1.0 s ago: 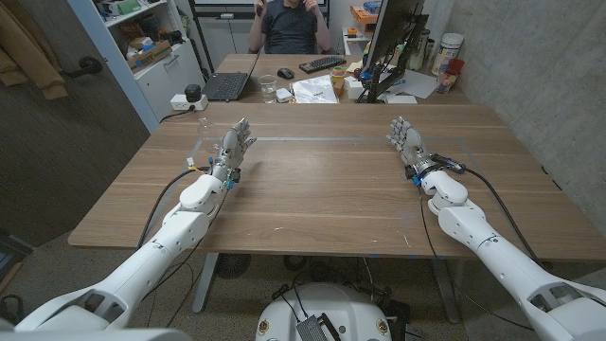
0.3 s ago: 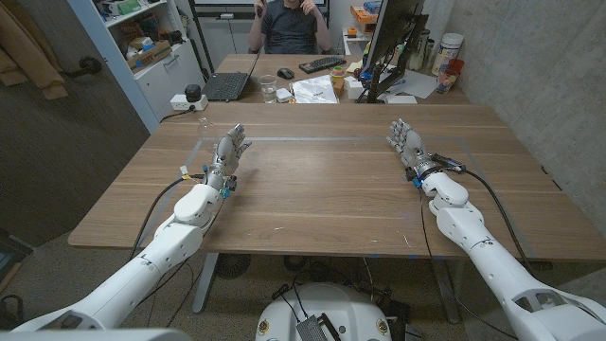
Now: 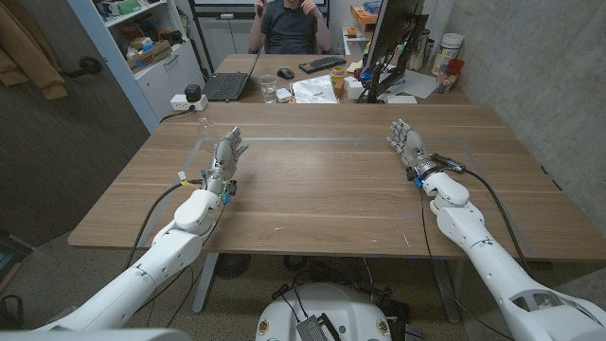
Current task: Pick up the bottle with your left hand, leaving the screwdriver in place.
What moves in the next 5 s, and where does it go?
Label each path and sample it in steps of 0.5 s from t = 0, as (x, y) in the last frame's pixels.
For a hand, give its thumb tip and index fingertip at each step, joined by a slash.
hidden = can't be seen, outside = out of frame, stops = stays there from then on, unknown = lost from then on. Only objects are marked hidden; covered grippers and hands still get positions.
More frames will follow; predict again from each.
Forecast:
left robot hand: (248, 145)/(237, 127) (240, 153)/(228, 135) (215, 161)/(203, 142) (191, 164)/(180, 145) (168, 167)/(158, 148) (170, 163)/(161, 143) (176, 154)/(168, 131) (186, 141)/(184, 117) (198, 134)/(200, 112) (209, 133)/(214, 115) (218, 136)/(224, 122)
right robot hand: (386, 137)/(400, 119) (387, 138)/(401, 120) (385, 138)/(398, 120) (384, 138)/(395, 120) (383, 138)/(393, 119) (383, 144)/(392, 125) (383, 149)/(393, 130) (387, 151)/(395, 131) (391, 150)/(398, 131) (393, 148)/(401, 128) (395, 147)/(403, 127)

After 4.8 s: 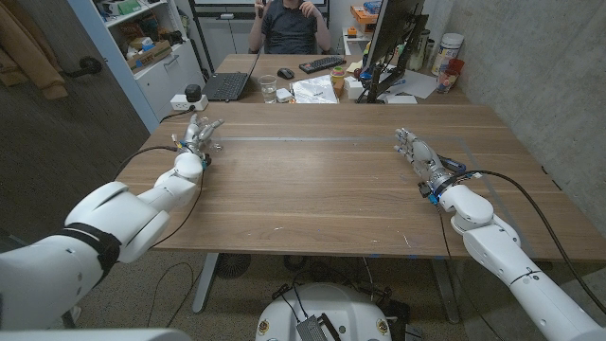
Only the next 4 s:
clear bottle: (209, 135) (210, 134) (210, 128) (210, 122) (210, 114) (210, 103) (209, 93) (207, 87) (206, 85)
left robot hand: (216, 134)/(223, 120) (221, 139)/(225, 125) (218, 132)/(226, 119) (215, 125)/(227, 112) (216, 114)/(228, 103) (216, 102)/(228, 91) (215, 92)/(227, 80) (212, 86)/(226, 75) (211, 85)/(224, 74)

